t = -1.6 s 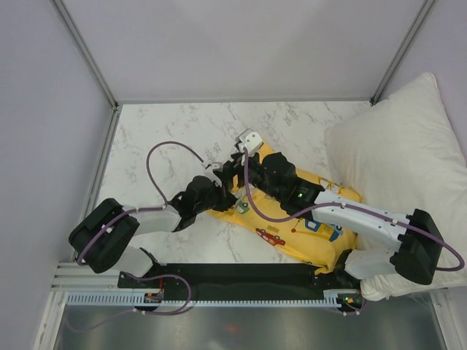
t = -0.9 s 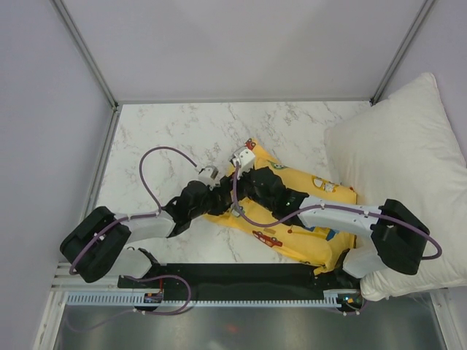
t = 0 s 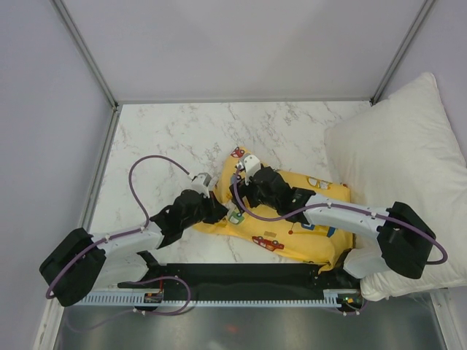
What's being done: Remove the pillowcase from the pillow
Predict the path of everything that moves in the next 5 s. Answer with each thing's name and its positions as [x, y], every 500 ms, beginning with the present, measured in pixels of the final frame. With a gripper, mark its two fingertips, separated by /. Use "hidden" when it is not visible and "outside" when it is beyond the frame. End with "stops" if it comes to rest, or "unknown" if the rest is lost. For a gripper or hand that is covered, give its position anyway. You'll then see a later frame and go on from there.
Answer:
yellow car-print pillowcase: [284, 213] [282, 214] [281, 214] [279, 212] [280, 215] [278, 220] [276, 237] [272, 236] [270, 232] [268, 230] [266, 226]
small white inner pillow: [285, 213] hidden hidden hidden [281, 215] [279, 221] [276, 237] [272, 236] [270, 232] [268, 230] [266, 226]
robot's left gripper: [229, 210]/[229, 210] [231, 210]/[231, 210] [229, 211]/[229, 211] [222, 205]/[222, 205] [220, 200]/[220, 200] [212, 197]/[212, 197] [221, 194]/[221, 194] [218, 192]/[218, 192] [216, 190]/[216, 190] [217, 187]/[217, 187] [217, 181]/[217, 181]
robot's right gripper: [232, 200]/[250, 186] [227, 205]/[242, 188] [226, 212]/[241, 196] [229, 197]/[229, 197] [235, 196]/[235, 196] [233, 196]/[233, 196] [237, 199]/[237, 199] [230, 194]/[230, 194] [225, 190]/[225, 190] [225, 187]/[225, 187] [221, 181]/[221, 181]

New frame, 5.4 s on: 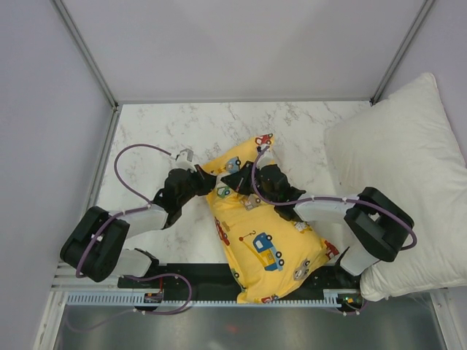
yellow car-print pillowcase: [265, 225] [266, 226] [268, 228] [270, 228] [275, 224] [277, 238] [276, 242] [271, 200] [274, 217] [279, 226] [283, 225]
small white inner pillow: [265, 225] [266, 226] [268, 228] [270, 228] [275, 224] [277, 238] [276, 242] [271, 200] [274, 217] [279, 226] [283, 225]
robot's left gripper: [218, 179]/[218, 179] [221, 177]/[221, 177] [226, 181]/[226, 181] [230, 182]/[230, 182] [232, 179]/[232, 179] [229, 195]/[229, 195] [221, 214]/[221, 214] [211, 213]/[211, 213] [214, 214]/[214, 214] [218, 208]/[218, 208] [209, 183]/[229, 185]
robot's right gripper: [221, 179]/[221, 179] [223, 179]/[223, 179] [227, 182]/[227, 182] [230, 184]/[230, 184] [231, 182]/[231, 182] [240, 194]/[240, 194] [236, 203]/[236, 203] [210, 191]/[210, 191] [226, 194]/[226, 194] [238, 195]/[238, 195] [244, 195]/[244, 195]

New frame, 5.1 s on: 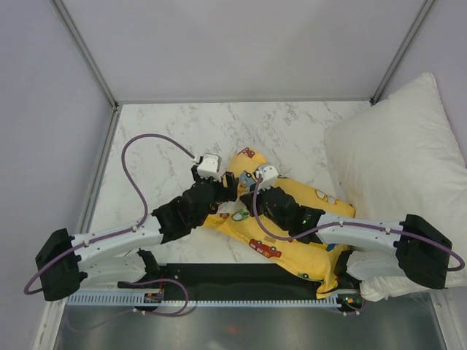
small white inner pillow: [285, 225] [284, 225] [282, 226] [282, 226] [280, 226] [282, 219] [285, 213] [285, 212] [278, 225] [279, 227] [278, 229]
robot's left gripper: [218, 174]/[238, 178] [235, 171]/[252, 181] [243, 181]/[248, 184] [242, 181]/[242, 181] [230, 178]/[230, 178] [227, 178]/[227, 178] [221, 179]/[221, 179] [228, 197]/[228, 197] [233, 209]/[233, 209] [230, 214]/[230, 214] [229, 215]/[229, 215]
robot's right gripper: [243, 196]/[243, 196] [244, 196]/[244, 196] [248, 199]/[248, 199] [251, 200]/[251, 200] [255, 199]/[255, 199] [265, 195]/[265, 195] [284, 188]/[284, 188] [274, 188]/[275, 187] [241, 175]/[261, 164] [219, 214]/[236, 196] [220, 239]/[235, 218]

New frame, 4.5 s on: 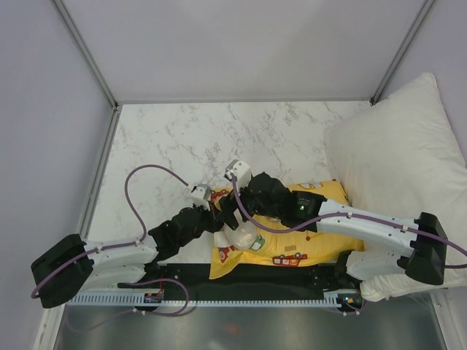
yellow car-print pillowcase: [285, 227] [283, 229] [282, 228] [279, 218] [284, 207] [287, 203] [288, 200] [291, 197] [297, 184] [315, 160] [294, 185]
small white inner pillow: [279, 227] [278, 229] [277, 228] [274, 214] [281, 204] [285, 201] [288, 199] [291, 197] [311, 183] [337, 166] [304, 179]
robot's left gripper: [230, 214]/[230, 214] [229, 216]/[229, 216] [226, 215]/[226, 215] [223, 205]/[223, 205] [233, 188]/[233, 188] [239, 182]/[239, 182] [239, 180]/[239, 180] [240, 177]/[240, 177] [241, 175]/[241, 175] [203, 182]/[203, 182] [209, 144]/[229, 149]
robot's right gripper: [219, 216]/[235, 198] [220, 239]/[235, 219] [235, 219]/[235, 219] [247, 193]/[247, 193] [263, 183]/[263, 183] [276, 180]/[276, 180] [283, 180]/[283, 180] [290, 179]/[290, 179] [299, 175]/[299, 175] [359, 152]/[359, 152] [300, 155]/[300, 155]

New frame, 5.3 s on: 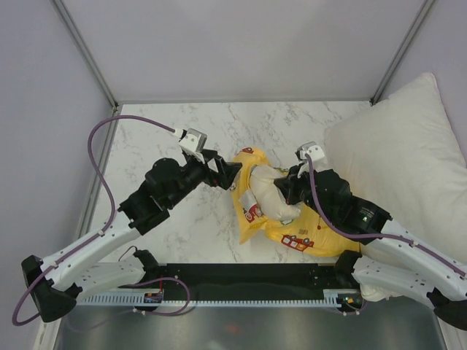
yellow car-print pillowcase: [292, 209] [292, 209] [292, 207] [290, 202] [289, 201] [289, 201] [287, 207] [278, 208] [272, 191] [268, 175] [269, 178]
small white inner pillow: [287, 202] [288, 202] [288, 201] [287, 200] [286, 200] [286, 201] [281, 207] [267, 209] [263, 194] [265, 181] [267, 184]
robot's left gripper: [219, 152]/[241, 163] [232, 173]/[253, 185] [252, 176]/[252, 177] [253, 169]/[253, 169] [247, 167]/[247, 167] [248, 165]/[248, 165] [237, 184]/[237, 184] [228, 205]/[228, 205] [210, 209]/[210, 209] [234, 208]/[234, 208] [243, 210]/[243, 210]
robot's right gripper: [277, 180]/[277, 180] [277, 181]/[277, 181] [276, 184]/[276, 184] [276, 189]/[276, 189] [275, 200]/[275, 200] [276, 202]/[276, 202] [271, 206]/[271, 206] [241, 207]/[241, 207] [222, 195]/[222, 195] [261, 182]/[281, 171] [239, 199]/[252, 174]

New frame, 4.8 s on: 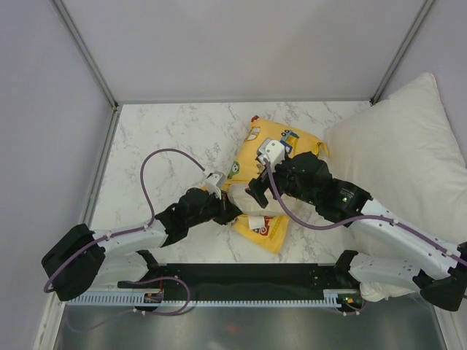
yellow car-print pillowcase: [269, 178] [270, 179] [269, 179] [269, 179] [274, 186] [279, 194] [283, 199] [286, 195] [288, 191] [292, 187] [294, 183]
small white inner pillow: [266, 184] [269, 183] [268, 184] [272, 187] [279, 194] [286, 201] [292, 206] [294, 203] [296, 200] [302, 198] [313, 194]
robot's left gripper: [242, 210]/[242, 210] [243, 208]/[243, 208] [237, 210]/[237, 210] [219, 187]/[219, 187] [221, 169]/[221, 169] [188, 146]/[188, 146] [218, 188]/[231, 193] [227, 200]/[231, 201] [229, 190]/[229, 190] [231, 186]/[231, 186] [208, 180]/[208, 180]
robot's right gripper: [247, 189]/[264, 166] [238, 214]/[248, 189] [243, 202]/[253, 185] [250, 188]/[250, 188] [258, 188]/[258, 188] [269, 216]/[269, 216] [263, 206]/[263, 206] [262, 205]/[262, 205] [270, 199]/[270, 199] [284, 198]/[284, 198] [315, 185]/[315, 185]

